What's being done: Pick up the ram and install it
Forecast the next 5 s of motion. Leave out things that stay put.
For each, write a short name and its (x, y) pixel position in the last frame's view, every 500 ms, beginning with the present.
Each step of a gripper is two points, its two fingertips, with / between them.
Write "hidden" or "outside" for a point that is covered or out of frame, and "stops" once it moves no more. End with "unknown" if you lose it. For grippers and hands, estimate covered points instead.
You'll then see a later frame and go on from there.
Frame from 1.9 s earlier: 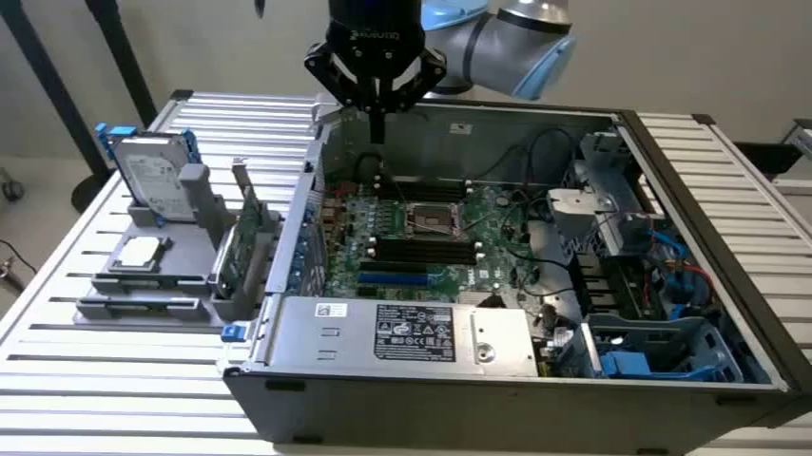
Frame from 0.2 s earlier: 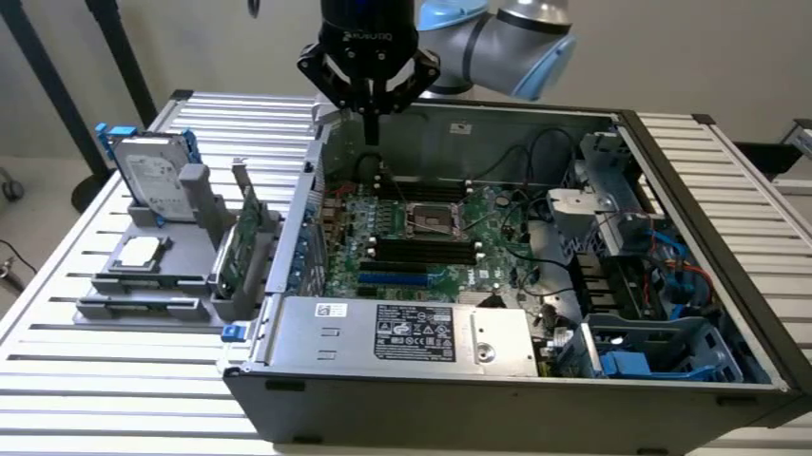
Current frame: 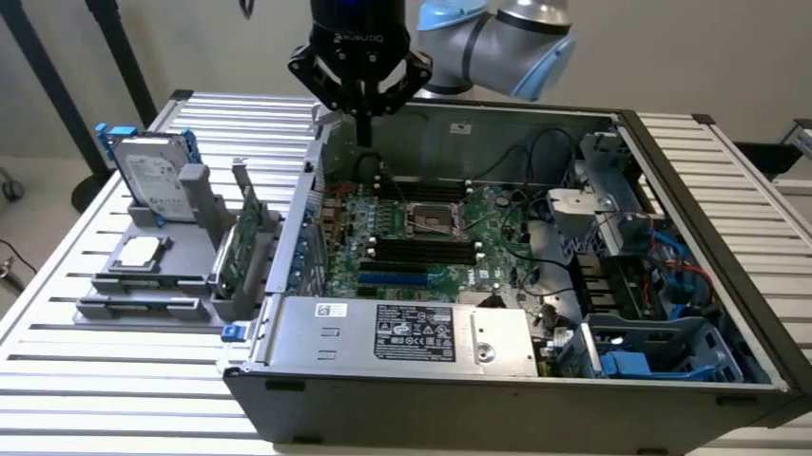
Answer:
gripper: (369, 140)/(368, 140) (350, 145)/(349, 145) (327, 148)/(327, 148) (305, 149)/(304, 149) (282, 151)/(282, 151) (260, 152)/(260, 152) (238, 155)/(237, 155) (216, 159)/(215, 159) (193, 164)/(193, 164) (171, 168)/(171, 168) (152, 173)/(152, 173)

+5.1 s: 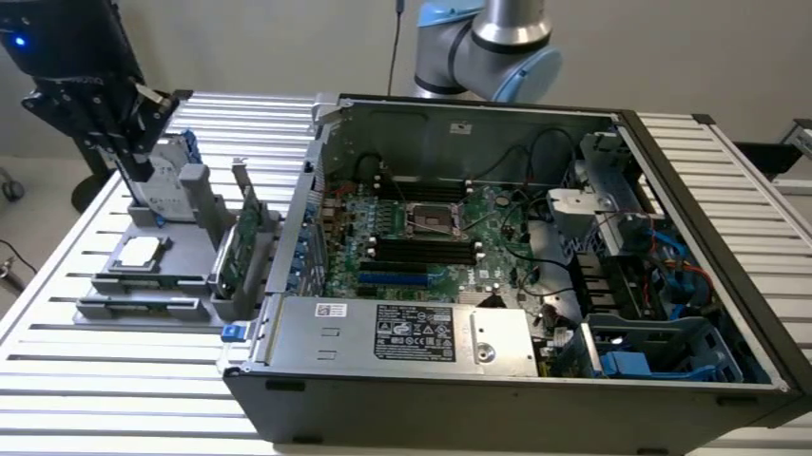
gripper: (149, 174)/(148, 174) (134, 178)/(133, 178) (122, 183)/(122, 183) (114, 187)/(114, 187) (112, 190)/(111, 190) stops

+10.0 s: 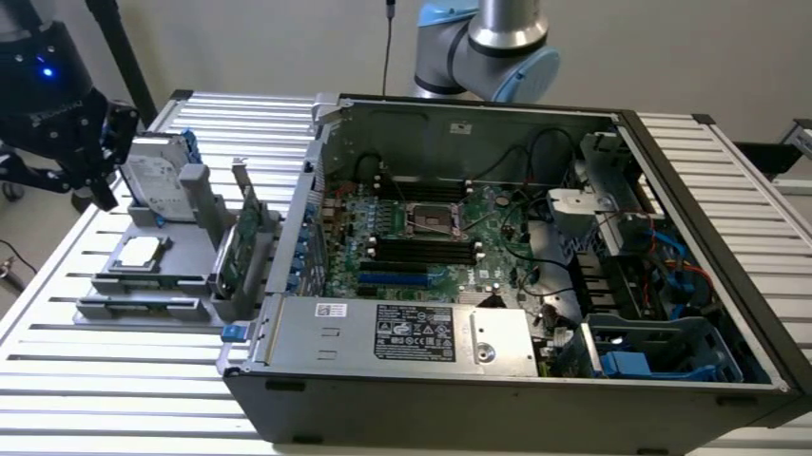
gripper: (109, 203)/(108, 203) (109, 204)/(108, 205) (109, 205)/(109, 206) (110, 207)/(109, 207) (110, 208)/(110, 208) (111, 209)/(111, 210) (109, 213)/(109, 213) (103, 221)/(102, 221) (99, 226)/(99, 226) (98, 230)/(97, 231) (103, 230)/(93, 244)

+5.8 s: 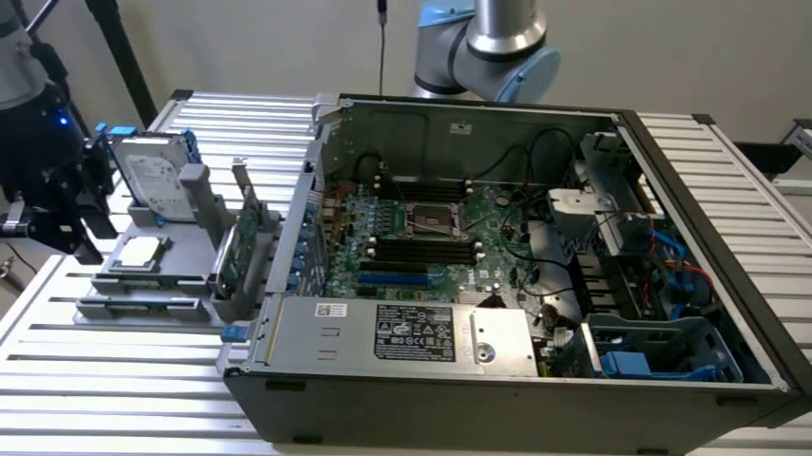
gripper: (108, 237)/(93, 260) (110, 245)/(96, 267) (113, 250)/(99, 273) (116, 256)/(103, 279) (120, 262)/(107, 284) (124, 264)/(108, 292) (126, 270)/(111, 298) (128, 278)/(112, 306) (131, 282)/(116, 311) (135, 283)/(120, 312) (138, 286)/(124, 315)

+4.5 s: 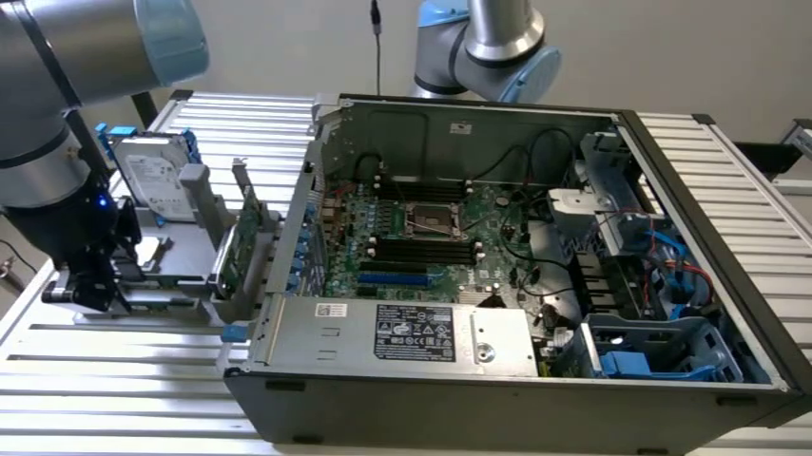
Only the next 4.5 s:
gripper: (135, 283)/(120, 312) (138, 286)/(124, 315) (141, 289)/(128, 318) (144, 290)/(131, 319) (144, 291)/(131, 319) (145, 290)/(132, 319) (145, 290)/(134, 317) (145, 292)/(136, 315) stops

